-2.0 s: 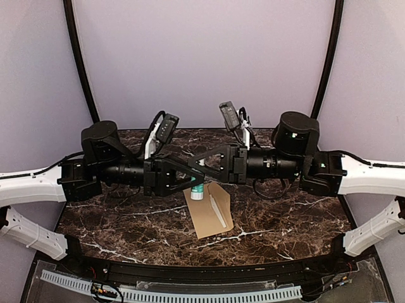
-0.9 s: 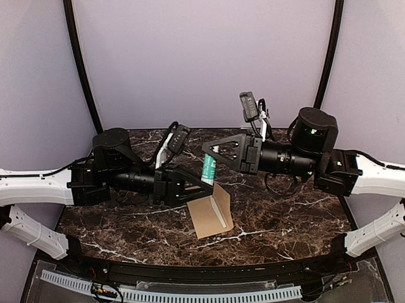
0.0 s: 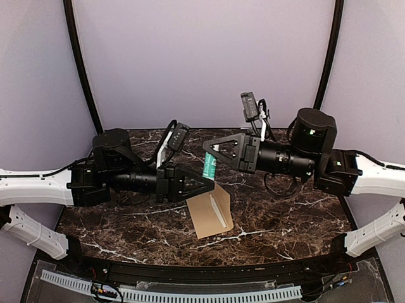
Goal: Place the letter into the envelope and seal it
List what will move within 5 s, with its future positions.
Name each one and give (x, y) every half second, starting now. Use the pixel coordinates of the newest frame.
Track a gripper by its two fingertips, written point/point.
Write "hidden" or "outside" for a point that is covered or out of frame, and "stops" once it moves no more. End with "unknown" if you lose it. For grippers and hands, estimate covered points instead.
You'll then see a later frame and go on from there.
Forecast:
green and white glue stick: (210, 165) (204, 167) (203, 170) (203, 172) (208, 170) (214, 167) (213, 164) (210, 161) (200, 159) (193, 159) (195, 165)
robot's left gripper: (213, 181)/(213, 184) (205, 181)/(209, 182) (200, 184)/(204, 184) (202, 186)/(208, 187) (200, 173)/(205, 177) (219, 183)/(214, 188) (217, 184)/(214, 185) (216, 173)/(217, 174) (202, 178)/(207, 179) (200, 172)/(201, 173) (202, 183)/(199, 186)
robot's right gripper: (204, 146)/(206, 146) (197, 150)/(202, 151) (194, 155)/(200, 156) (202, 157)/(208, 158) (229, 145)/(233, 146) (213, 142)/(214, 142) (206, 147)/(207, 147) (204, 142)/(207, 142) (193, 153)/(200, 154) (214, 140)/(225, 141) (197, 162)/(195, 157)

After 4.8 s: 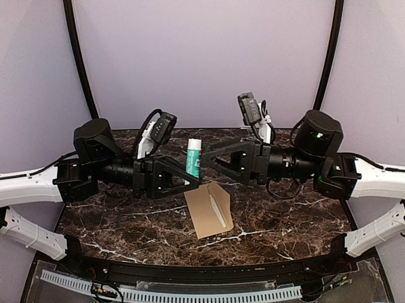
green and white glue stick: (193, 162) (199, 172) (201, 169) (203, 165) (196, 159) (189, 170) (189, 162) (189, 161) (194, 168) (193, 166) (191, 163)
robot's left gripper: (201, 180)/(198, 183) (206, 188)/(202, 191) (206, 187)/(201, 191) (207, 184)/(205, 186) (195, 174)/(199, 176) (190, 188)/(196, 189) (191, 175)/(195, 176) (194, 180)/(194, 182) (199, 189)/(195, 192) (198, 188)/(195, 191) (193, 177)/(195, 179)
robot's right gripper: (202, 157)/(202, 152) (191, 162)/(190, 160) (194, 156)/(194, 155) (196, 152)/(196, 152) (187, 151)/(191, 151) (186, 168)/(192, 168) (204, 147)/(223, 153) (219, 151)/(223, 148) (186, 170)/(186, 165) (187, 164)/(186, 163) (185, 158)/(187, 157)

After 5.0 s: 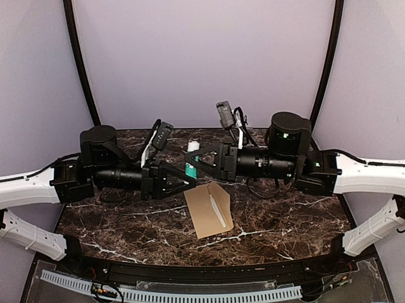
green and white glue stick: (192, 163) (182, 166) (183, 170) (180, 153) (184, 156) (182, 160) (183, 163) (178, 155) (175, 154) (175, 161) (177, 152)
robot's left gripper: (194, 178)/(195, 180) (182, 178)/(188, 180) (182, 182)/(188, 183) (187, 165)/(190, 166) (190, 176)/(187, 179) (188, 180)/(184, 184) (190, 182)/(186, 185) (183, 171)/(185, 174) (170, 168)/(175, 170) (173, 175)/(179, 177) (181, 167)/(182, 169)
robot's right gripper: (185, 159)/(187, 158) (178, 162)/(183, 162) (177, 168)/(185, 168) (203, 156)/(220, 156) (196, 165)/(195, 160) (183, 161)/(181, 157) (176, 161)/(175, 160) (174, 155)/(177, 154) (163, 154)/(169, 154) (167, 163)/(176, 163) (193, 156)/(201, 155)

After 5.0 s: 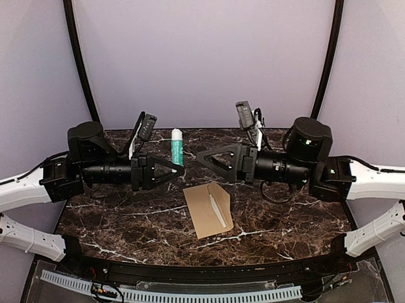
green and white glue stick: (177, 151) (186, 160) (193, 169) (191, 165) (181, 162) (175, 160) (175, 158) (175, 148) (182, 161) (179, 152) (173, 150)
robot's left gripper: (182, 168)/(183, 170) (191, 182)/(187, 185) (198, 191)/(194, 194) (195, 181)/(193, 185) (185, 172)/(188, 174) (176, 178)/(181, 179) (176, 171)/(180, 171) (182, 166)/(182, 167) (189, 181)/(185, 184) (182, 169)/(184, 170) (175, 167)/(178, 168)
robot's right gripper: (197, 157)/(204, 155) (201, 160)/(194, 156) (191, 160)/(186, 158) (185, 155)/(184, 153) (167, 149)/(171, 149) (169, 157)/(175, 157) (174, 166)/(191, 165) (193, 152)/(200, 151) (174, 158)/(176, 156) (171, 148)/(174, 148) (165, 165)/(175, 163)

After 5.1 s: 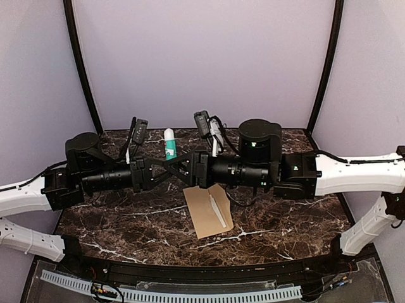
green and white glue stick: (171, 149) (173, 150) (178, 153) (185, 152) (185, 161) (186, 167) (185, 156) (181, 136) (180, 134) (183, 133) (196, 126)
robot's left gripper: (176, 166)/(178, 167) (178, 168)/(180, 169) (183, 172)/(184, 173) (180, 168)/(183, 173) (183, 155)/(187, 156) (187, 159)/(188, 159) (185, 142)/(186, 141) (176, 124)/(176, 122) (175, 124)/(175, 122) (175, 124)/(175, 122) (177, 138)/(179, 133)
robot's right gripper: (164, 166)/(174, 164) (171, 154)/(182, 154) (169, 160)/(176, 159) (177, 158)/(180, 158) (179, 173)/(181, 171) (180, 178)/(182, 176) (187, 169)/(196, 165) (185, 145)/(187, 152) (178, 130)/(178, 137) (175, 129)/(175, 136) (188, 127)/(189, 130)

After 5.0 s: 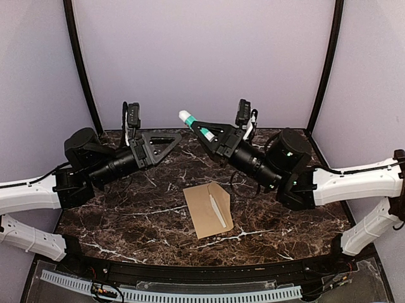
green and white glue stick: (197, 126) (238, 134) (233, 177) (224, 199) (220, 203) (217, 204) (215, 205) hidden hidden hidden hidden
robot's left gripper: (177, 141)/(180, 136) (171, 155)/(186, 154) (183, 179)/(197, 186) (191, 183)/(199, 188) (197, 197)/(200, 199) stops
robot's right gripper: (193, 125)/(193, 128) (233, 133)/(236, 135) (232, 184)/(237, 185) (216, 201)/(222, 201) (214, 206)/(220, 206) (212, 206)/(217, 206) (212, 208)/(218, 208) (212, 208)/(217, 208) (211, 202)/(217, 202) (210, 199)/(215, 199) (214, 202)/(219, 202)

